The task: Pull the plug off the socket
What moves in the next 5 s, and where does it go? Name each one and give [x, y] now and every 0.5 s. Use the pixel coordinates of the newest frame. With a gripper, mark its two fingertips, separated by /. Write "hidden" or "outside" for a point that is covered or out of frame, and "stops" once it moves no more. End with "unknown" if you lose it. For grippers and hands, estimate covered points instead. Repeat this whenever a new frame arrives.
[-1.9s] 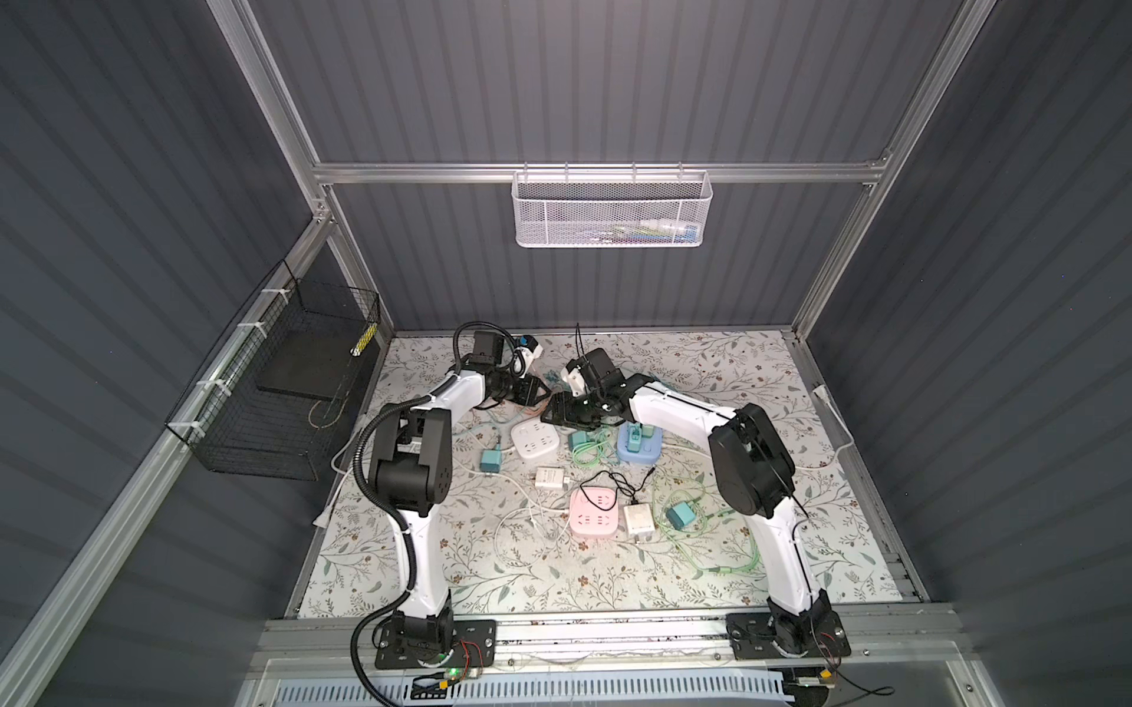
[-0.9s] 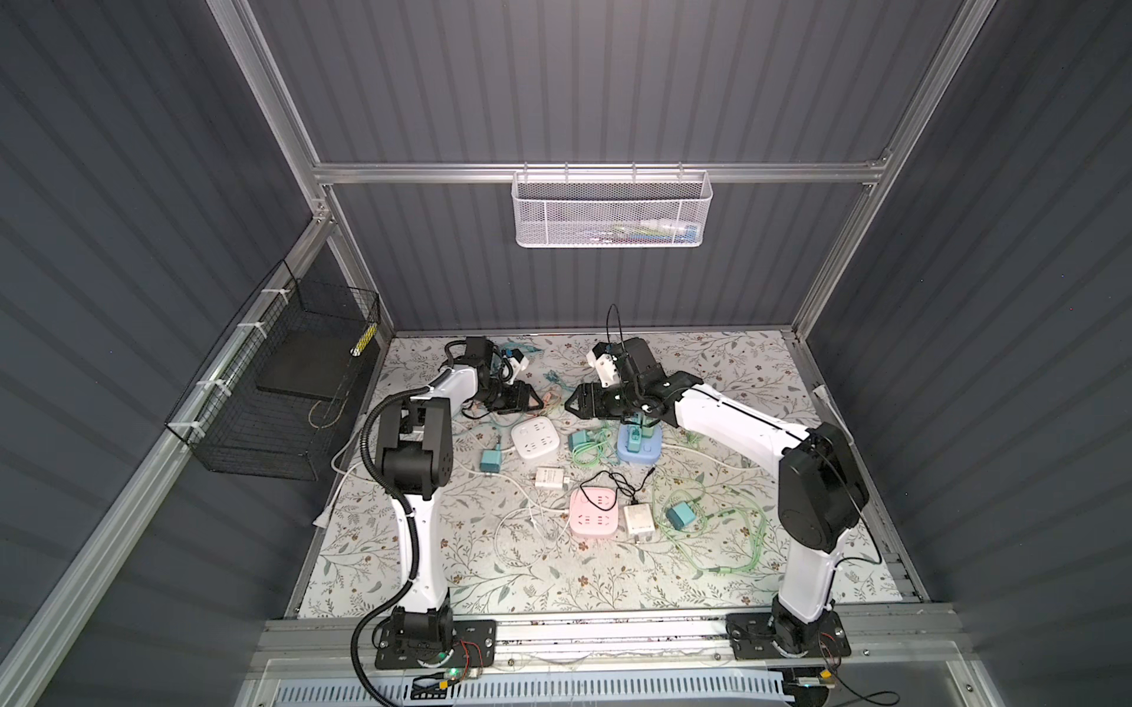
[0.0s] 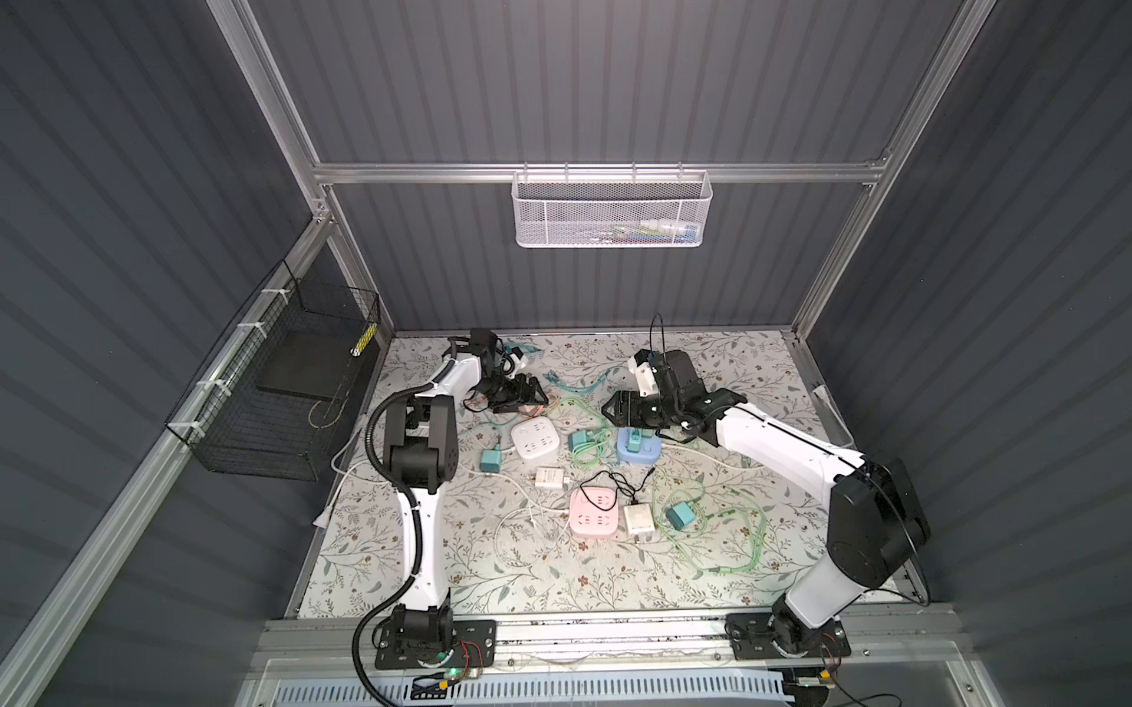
robot's left gripper: [522, 409]/[546, 402] [519, 410]/[548, 401] [507, 407]/[540, 399] [478, 407]/[516, 402] [484, 398]/[524, 396] [540, 397]/[581, 404] [597, 425]/[639, 440] [617, 449]/[650, 460] [625, 446]/[649, 454] [625, 437]/[645, 443] [644, 431]/[654, 435]
robot's right gripper: [602, 410]/[626, 412] [601, 409]/[625, 412] [601, 410]/[624, 413] [605, 416]/[628, 419] [620, 416]/[643, 417] [663, 436]/[688, 440] [670, 452]/[690, 458] [662, 445]/[680, 452] stops

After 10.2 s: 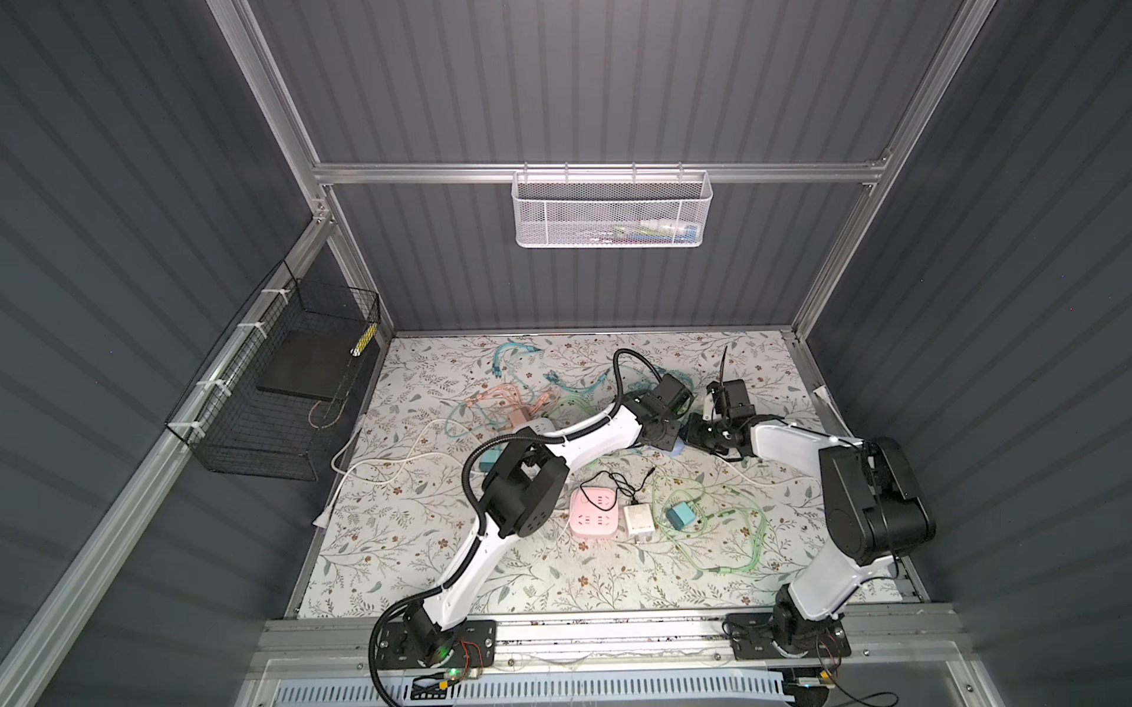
robot's left gripper: [656, 432]/[666, 436] [666, 426]/[676, 431] [654, 429]/[665, 433] [635, 422]/[645, 425] [626, 414]/[636, 416] [633, 421]/[643, 422] [629, 422]/[638, 422] [630, 429]/[640, 430] [616, 431]/[642, 432] [612, 421]/[639, 422] [629, 425]/[654, 428]
robot's right gripper: [679, 435]/[689, 438] [679, 435]/[689, 438] [678, 435]/[689, 439] [675, 436]/[688, 440] [674, 439]/[688, 444] [674, 442]/[689, 448] [680, 442]/[696, 448] [683, 435]/[703, 442] [689, 435]/[713, 440] [688, 431]/[715, 427] [681, 436]/[705, 423]

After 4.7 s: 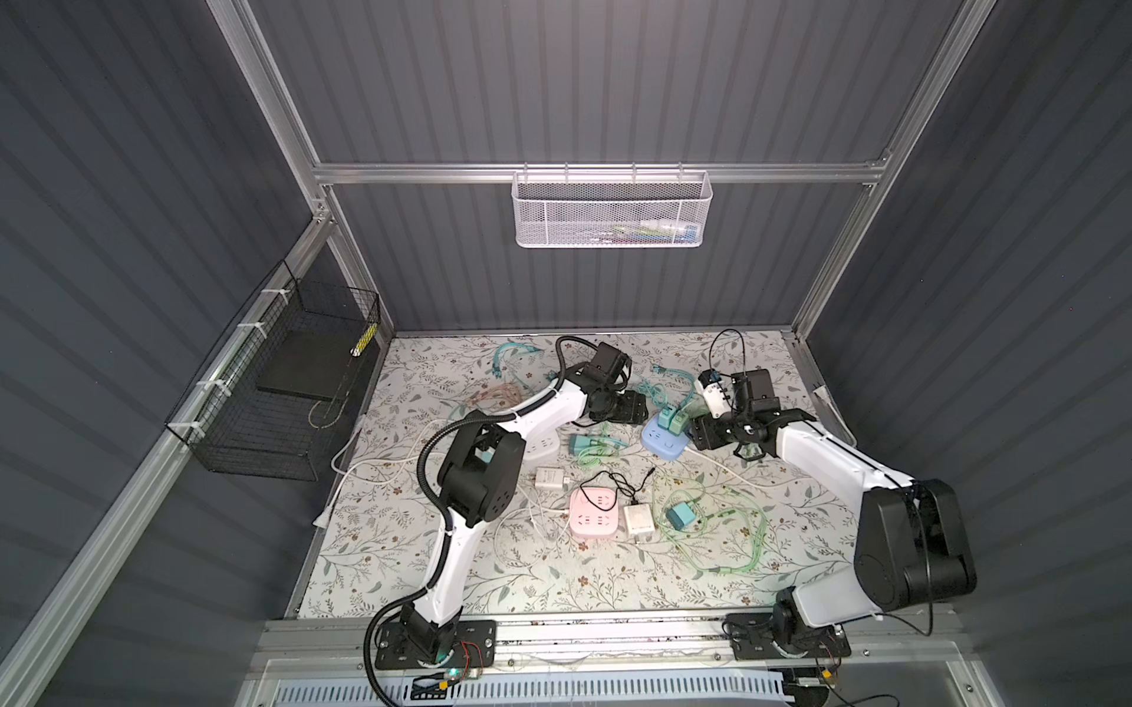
green plug: [677, 424] [677, 426] [677, 426] [677, 426] [678, 426] [678, 428] [680, 429] [682, 428] [685, 426] [698, 434] [711, 442]
robot's left gripper: [620, 415]/[648, 417] [631, 429]/[655, 431] stops
robot's right gripper: [685, 431]/[711, 423] [679, 436]/[702, 421] [673, 434]/[693, 418] [671, 434]/[688, 420] [672, 432]/[682, 422] [671, 433]/[682, 423] [674, 435]/[685, 425] [669, 428]/[681, 418] [674, 426]/[686, 416] [694, 432]/[709, 427] [709, 448]/[726, 444]

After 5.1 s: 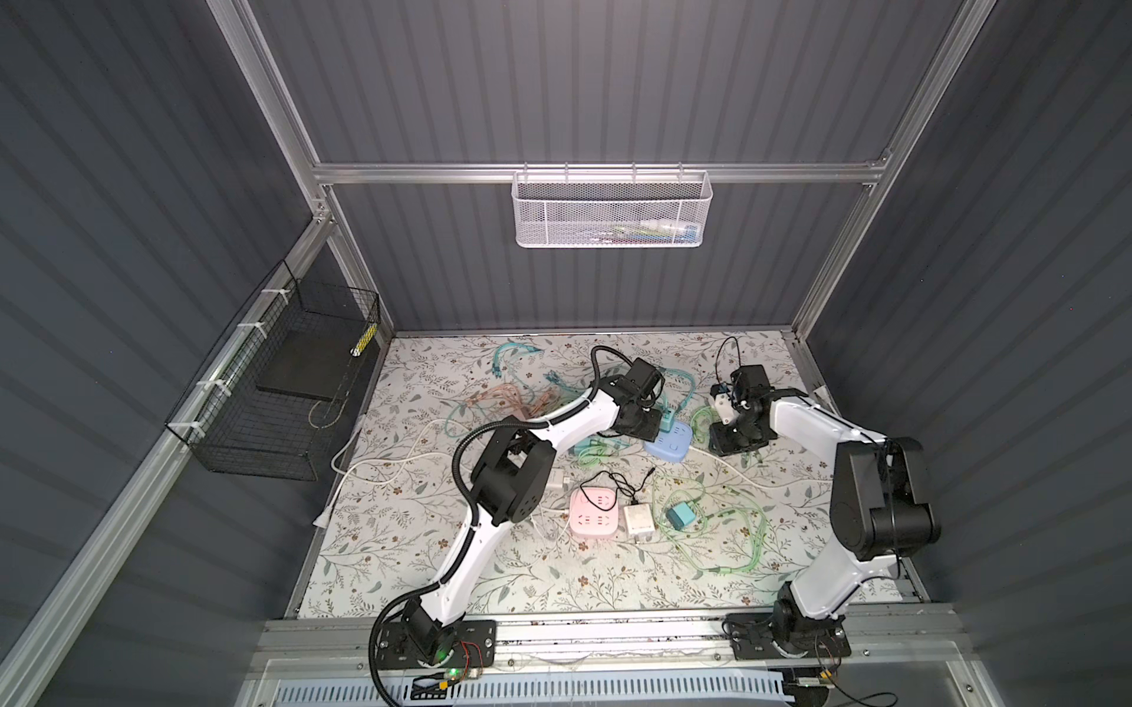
robot's right gripper: [712, 449]/[728, 446] [714, 452]/[738, 448] [713, 436]/[742, 431] [684, 432]/[707, 419] [661, 440]/[679, 422] [657, 437]/[673, 418] [658, 437]/[670, 421] [659, 437]/[669, 424] [659, 436]/[668, 424] [660, 441]/[671, 429] [658, 432]/[668, 420]

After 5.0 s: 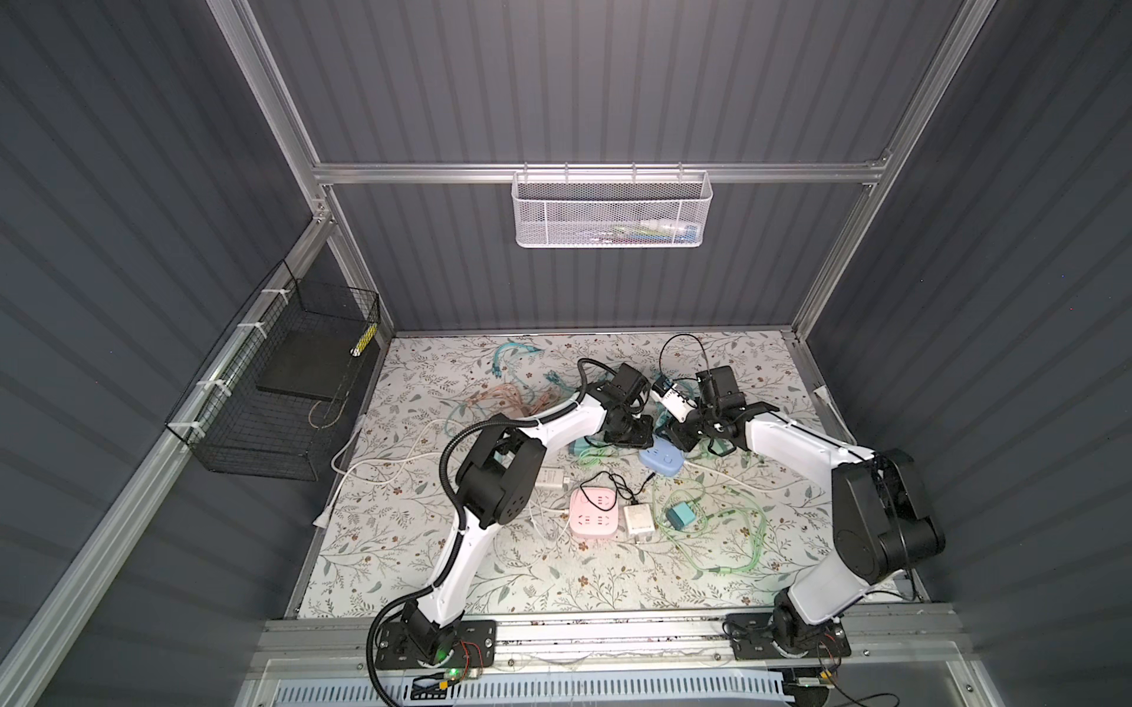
robot's left gripper: [639, 444]/[650, 444] [637, 443]/[650, 444] [637, 443]/[651, 444] [634, 443]/[652, 444] [627, 443]/[653, 445] [623, 415]/[655, 419] [587, 408]/[628, 413] [500, 419]/[545, 419] [437, 432]/[481, 428] [426, 440]/[468, 432] [429, 433]/[471, 426]
robot's right gripper: [658, 432]/[668, 420] [670, 416]/[682, 406] [676, 416]/[689, 409] [679, 420]/[693, 415] [674, 422]/[698, 417] [679, 400]/[708, 395] [704, 406]/[744, 401] [740, 434]/[784, 438] [735, 420]/[777, 423] stops

